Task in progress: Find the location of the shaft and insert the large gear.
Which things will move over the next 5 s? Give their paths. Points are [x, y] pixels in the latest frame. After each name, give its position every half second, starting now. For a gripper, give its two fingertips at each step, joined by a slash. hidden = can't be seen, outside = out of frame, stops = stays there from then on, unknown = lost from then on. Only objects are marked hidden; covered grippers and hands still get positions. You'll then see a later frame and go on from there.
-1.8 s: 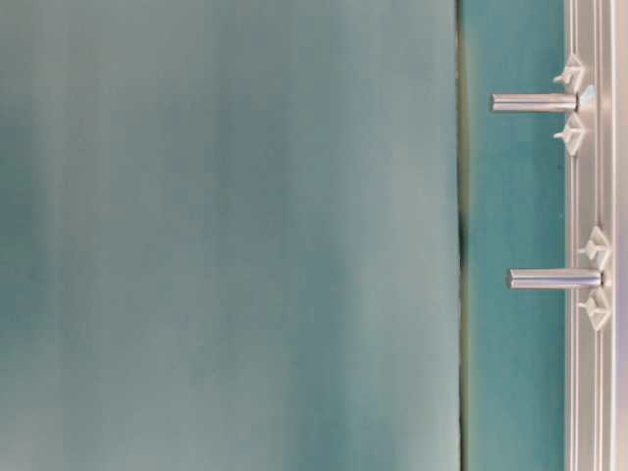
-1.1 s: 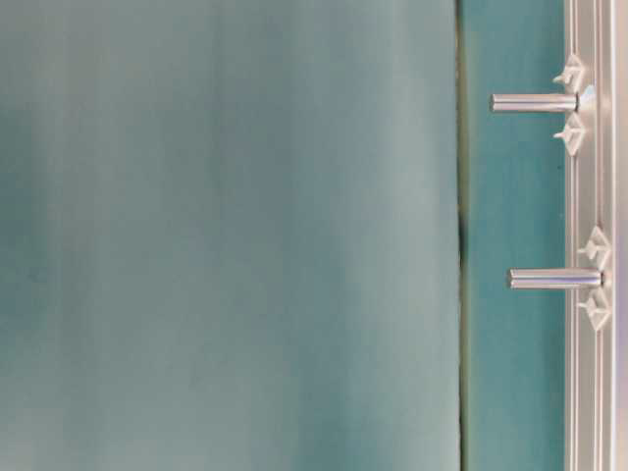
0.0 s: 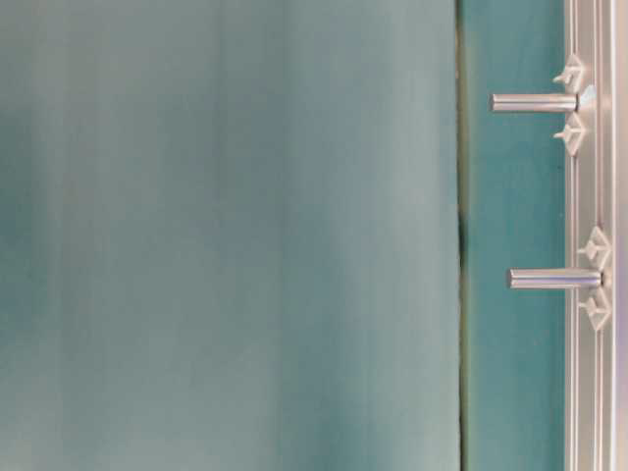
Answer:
robot's left gripper: outside outside [537, 444]/[539, 447] [600, 380]/[603, 382] outside outside outside outside outside outside outside

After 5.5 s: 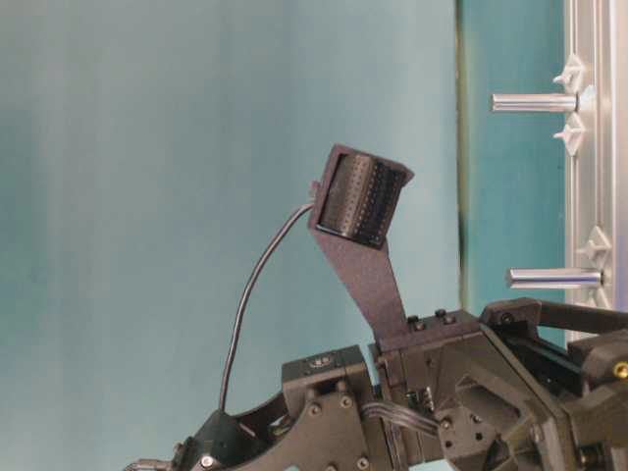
large blue gear: hidden hidden hidden hidden [598, 283] [514, 226] [445, 187] [439, 129] [455, 92] [470, 91] [485, 97]
robot's left gripper: outside outside outside outside [569, 254]/outside [452, 198]/[503, 223] [383, 153]/[420, 172] [389, 111]/[427, 126] [407, 72]/[446, 81] [431, 66]/[472, 73] [443, 84]/[483, 93]

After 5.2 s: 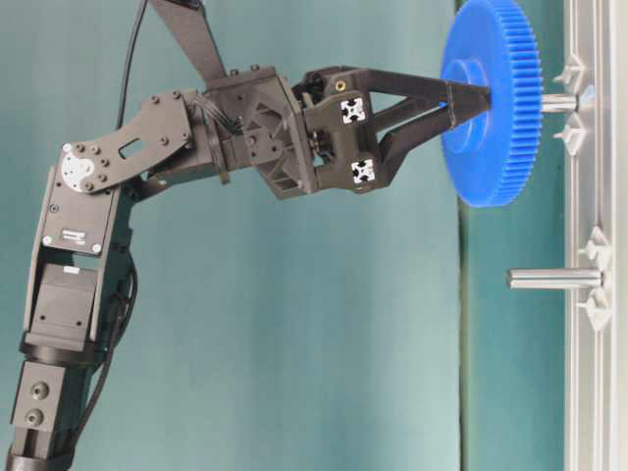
large blue gear: [491, 100] [490, 103] [489, 103] [489, 101] [506, 99] [545, 99] [557, 99] stops
robot's left gripper: [444, 91]/[484, 100] [439, 96]/[477, 106] [439, 97]/[477, 106] [439, 90]/[483, 101] [429, 82]/[474, 91] [420, 84]/[463, 95] [422, 83]/[464, 94] [422, 87]/[464, 92] [395, 93]/[431, 92] [364, 88]/[396, 85] [334, 100]/[362, 90]

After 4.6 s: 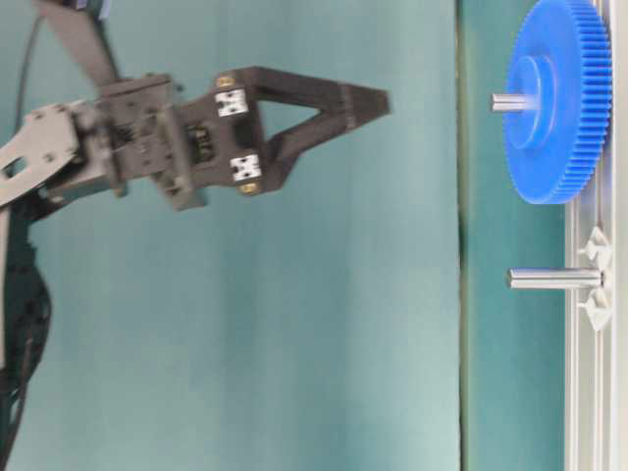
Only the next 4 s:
robot's left gripper: [354, 89]/[385, 84] [335, 98]/[363, 87] [336, 90]/[365, 76] [334, 94]/[361, 76] [344, 95]/[372, 77] [345, 96]/[373, 79] [358, 102]/[388, 86] stops

